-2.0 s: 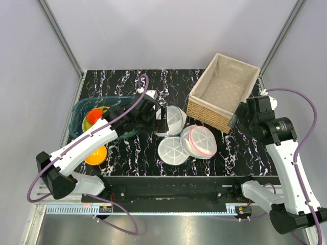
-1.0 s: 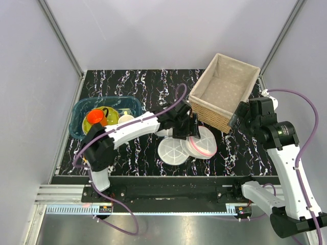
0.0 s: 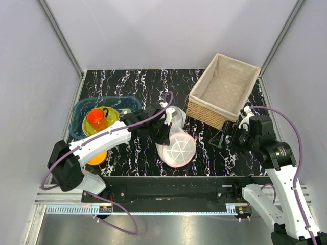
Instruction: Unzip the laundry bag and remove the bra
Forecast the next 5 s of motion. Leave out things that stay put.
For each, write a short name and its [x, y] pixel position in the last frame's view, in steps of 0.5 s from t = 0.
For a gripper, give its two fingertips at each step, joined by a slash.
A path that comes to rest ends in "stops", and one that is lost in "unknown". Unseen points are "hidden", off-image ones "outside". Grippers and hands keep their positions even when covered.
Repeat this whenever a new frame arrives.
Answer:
pink-trimmed mesh laundry bag: [176, 149] [169, 145] [170, 143] [172, 139] [183, 152] [179, 158] [171, 171] [169, 172] [165, 168] [165, 168] [167, 162]
robot's left gripper: [169, 144]/[169, 144] [156, 137]/[172, 141] [148, 159]/[164, 155] [165, 144]/[165, 144] [180, 159]/[180, 159] [171, 140]/[183, 145] [161, 159]/[175, 160] [154, 166]/[169, 165] [153, 152]/[167, 150] [158, 151]/[172, 150] [162, 141]/[176, 140]
robot's right gripper: [210, 141]/[225, 146] [208, 145]/[221, 151] [206, 145]/[219, 151] [203, 145]/[216, 151] [199, 143]/[210, 148] [202, 148]/[214, 153] [202, 150]/[214, 156] [200, 151]/[211, 157] [188, 152]/[198, 156] [177, 160]/[185, 162] [177, 158]/[177, 158]

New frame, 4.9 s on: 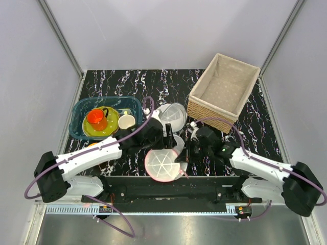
pink-trimmed mesh laundry bag: [165, 164] [189, 137] [190, 136] [191, 136] [179, 142] [173, 141] [175, 140] [179, 140] stops
robot's left gripper: [162, 144]/[176, 143] [149, 147]/[162, 141] [170, 154]/[178, 145] [181, 148]/[186, 138] [180, 137]/[180, 137] [177, 137]/[177, 137] [180, 135]/[180, 135] [182, 137]/[182, 137] stops
robot's right gripper: [176, 161]/[176, 161] [195, 133]/[195, 133] [194, 131]/[194, 131] [195, 132]/[195, 132] [204, 141]/[208, 146] [193, 148]/[199, 149] [182, 154]/[188, 154] [182, 152]/[189, 151] [183, 153]/[189, 153] [187, 151]/[189, 151] [190, 150]/[190, 150]

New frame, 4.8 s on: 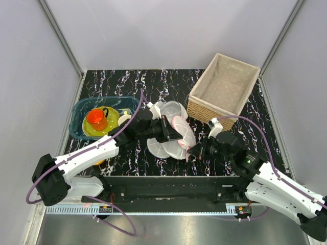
pink-trimmed mesh laundry bag: [178, 138] [179, 140] [177, 143] [176, 144] [177, 144] [182, 142] [192, 144] [197, 145] [197, 144] [191, 144] [189, 141]
robot's left gripper: [182, 137]/[182, 137] [179, 135]/[179, 135] [176, 134]/[186, 132] [166, 148]/[177, 146] [171, 150]/[185, 146] [175, 139]/[176, 139] [184, 126]/[191, 126] [166, 134]/[178, 131] [185, 146]/[194, 144] [189, 136]/[189, 136] [187, 125]/[199, 122]
robot's right gripper: [188, 150]/[188, 150] [197, 155]/[197, 155] [194, 156]/[194, 156] [193, 155]/[193, 155] [194, 157]/[194, 157] [201, 159]/[201, 159] [194, 158]/[194, 158] [188, 153]/[188, 153] [190, 154]/[190, 154] [205, 160]/[205, 160] [199, 159]/[199, 159]

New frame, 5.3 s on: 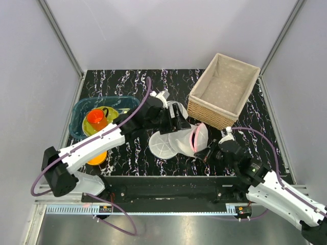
pink-trimmed mesh laundry bag: [189, 140] [189, 140] [190, 139] [194, 139] [195, 142] [195, 143] [196, 143] [192, 146] [193, 150] stops
black bra: [192, 139] hidden hidden hidden [193, 141] [193, 142] hidden [192, 144] [191, 150] [190, 152] [190, 152]
robot's left gripper: [178, 130]/[190, 127] [187, 143]/[199, 141] [189, 133]/[189, 133] [183, 126]/[183, 126] [188, 124]/[199, 123] [177, 141]/[190, 137] [189, 145]/[189, 145] [179, 132]/[179, 132] [182, 148]/[182, 148] [179, 150]/[179, 150] [176, 154]/[176, 154]
robot's right gripper: [195, 154]/[195, 154] [194, 154]/[194, 154] [202, 156]/[202, 156] [206, 158]/[206, 158] [199, 157]/[199, 157] [198, 158]/[198, 158] [199, 158]/[199, 158] [207, 164]/[207, 164] [197, 146]/[202, 149] [182, 150]/[189, 153] [185, 148]/[193, 151]

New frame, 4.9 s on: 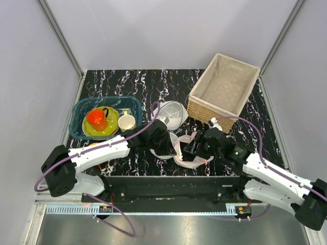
pink-trimmed mesh laundry bag: [193, 151] [193, 152] [188, 150] [198, 138] [182, 153] [189, 155] stops
black bra: [190, 152] [189, 152] [188, 150] [187, 138] [184, 152] [188, 148] [204, 120] [218, 90] [234, 71] [224, 88] [224, 93]
robot's left gripper: [176, 154]/[176, 154] [176, 154]/[176, 154] [173, 155]/[173, 155] [178, 150]/[178, 150] [178, 145]/[178, 145] [180, 149]/[180, 149] [182, 151]/[182, 151] [183, 150]/[183, 150] [180, 153]/[180, 153] [176, 153]/[176, 153] [173, 152]/[173, 152]
robot's right gripper: [185, 149]/[192, 152] [182, 149]/[190, 152] [185, 141]/[185, 141] [186, 121]/[186, 121] [186, 142]/[186, 142] [187, 138]/[187, 138] [206, 105]/[206, 105] [224, 59]/[224, 59] [240, 45]/[240, 45] [217, 75]/[231, 81] [198, 121]/[199, 121]

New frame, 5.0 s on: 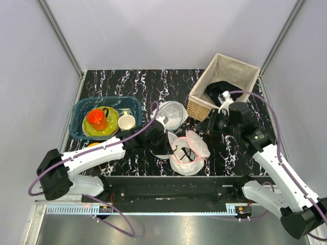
white bra with black straps: [184, 154] [184, 154] [184, 154] [184, 154] [183, 153] [183, 155] [183, 155] [184, 155] [183, 155] [187, 131] [195, 107]
robot's left gripper: [173, 152]/[173, 152] [172, 154]/[172, 154] [173, 155]/[173, 155] [172, 156]/[172, 156] [173, 155]/[173, 155] [172, 156]/[172, 156] [173, 156]/[173, 156] [174, 156]/[174, 156] [173, 156]/[173, 156] [171, 161]/[171, 161] [171, 161]/[171, 161]
robot's right gripper: [196, 127]/[197, 127] [185, 152]/[192, 152] [179, 160]/[187, 160] [177, 163]/[186, 163] [179, 158]/[185, 158] [176, 161]/[186, 162] [174, 159]/[183, 159] [176, 163]/[181, 163] [180, 158]/[180, 158] [187, 118]/[187, 118] [197, 68]/[197, 68]

